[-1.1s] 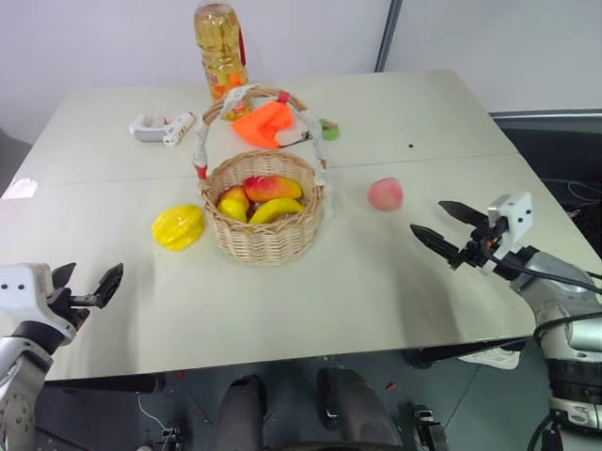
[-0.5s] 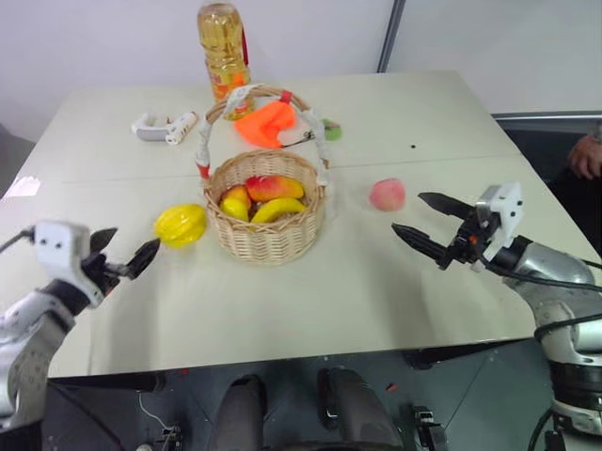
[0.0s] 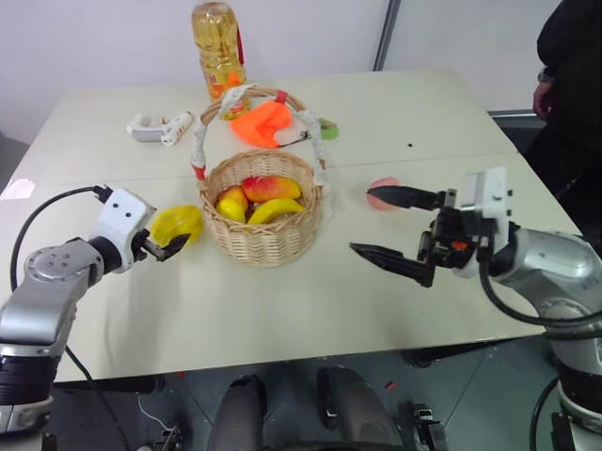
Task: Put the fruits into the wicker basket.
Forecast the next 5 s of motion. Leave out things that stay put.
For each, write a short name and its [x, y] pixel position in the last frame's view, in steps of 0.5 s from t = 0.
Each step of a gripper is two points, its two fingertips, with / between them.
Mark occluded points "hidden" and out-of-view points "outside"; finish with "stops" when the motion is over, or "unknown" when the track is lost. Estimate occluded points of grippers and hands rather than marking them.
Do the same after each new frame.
yellow starfruit: [179, 226] [182, 224] [160, 198] [255, 193] [277, 214] [277, 214] [277, 214] [277, 214] [277, 214] [298, 204] [391, 165]
pink peach: [386, 194] [386, 194] [386, 194] [386, 194] [386, 193] [387, 190] [346, 184] [293, 179] [252, 179] [278, 180] [379, 140]
wicker basket: [263, 193] [263, 193] [263, 193] [263, 193] [263, 193] [263, 193] [263, 193] [263, 193] [263, 193] [286, 181] [389, 137]
left gripper: [155, 221]/[191, 233] [165, 217]/[187, 227] [140, 191]/[164, 205] [232, 180]/[254, 202] [240, 191]/[267, 226] [253, 195]/[277, 236] [232, 200]/[259, 238] [211, 201]/[239, 236] [197, 200]/[226, 233] [206, 196]/[235, 229] [216, 196]/[244, 228]
right gripper: [349, 244]/[366, 191] [328, 258]/[344, 202] [335, 251]/[350, 196] [346, 223]/[366, 177] [362, 201]/[389, 171] [378, 198]/[400, 179] [357, 198]/[380, 171] [329, 200]/[354, 166] [307, 194]/[331, 161] [333, 157]/[347, 151] [445, 121]/[459, 118]

